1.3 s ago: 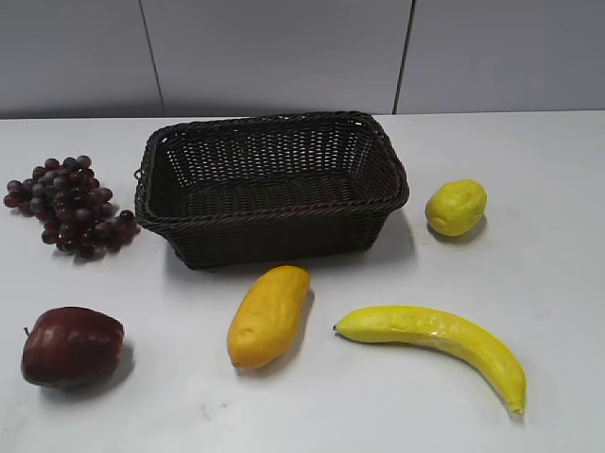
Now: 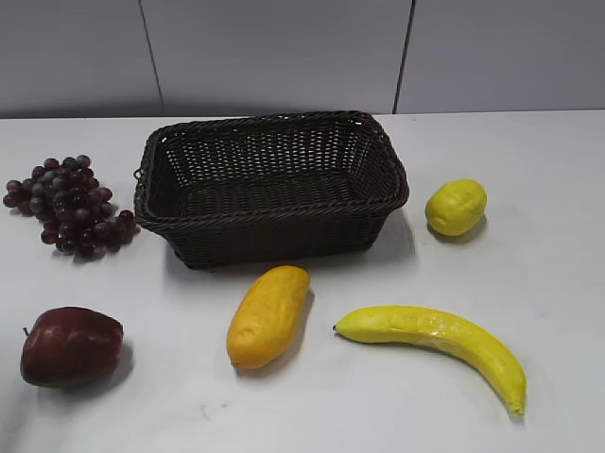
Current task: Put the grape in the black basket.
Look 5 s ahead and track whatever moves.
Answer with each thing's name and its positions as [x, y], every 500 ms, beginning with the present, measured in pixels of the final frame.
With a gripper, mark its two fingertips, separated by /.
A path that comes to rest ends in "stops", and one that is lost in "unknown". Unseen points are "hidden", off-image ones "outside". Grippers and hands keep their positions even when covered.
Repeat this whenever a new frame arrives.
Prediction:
bunch of dark purple grapes: [71, 207] [71, 207] [71, 208] [70, 211] [61, 197] [73, 161] [156, 144] [238, 127] [294, 137] [295, 169] [286, 180]
robot's left gripper: outside outside/[9, 165] [15, 186]/[67, 186] [48, 215]/[94, 215] [61, 208]/[74, 208] [12, 102]/[24, 104] outside/[61, 1] outside/[226, 7] [296, 117]/[297, 128] [305, 162]/[307, 178] [292, 81]/[309, 126]

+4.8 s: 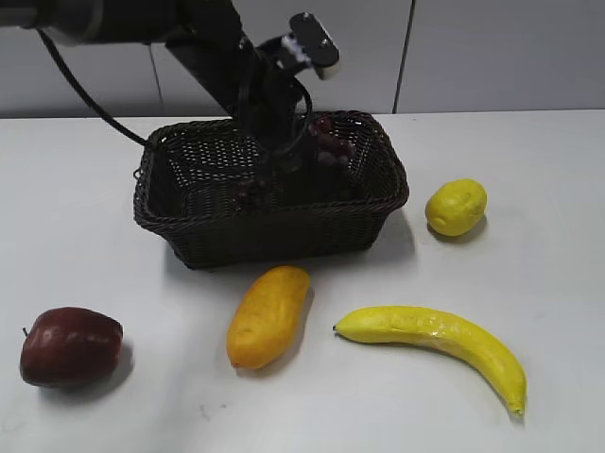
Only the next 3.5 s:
bunch of dark purple grapes: [295, 170] [277, 191] stops
robot's left gripper: [301, 141]/[314, 183] [237, 8]/[268, 51] [15, 0]/[68, 15] outside outside outside stops

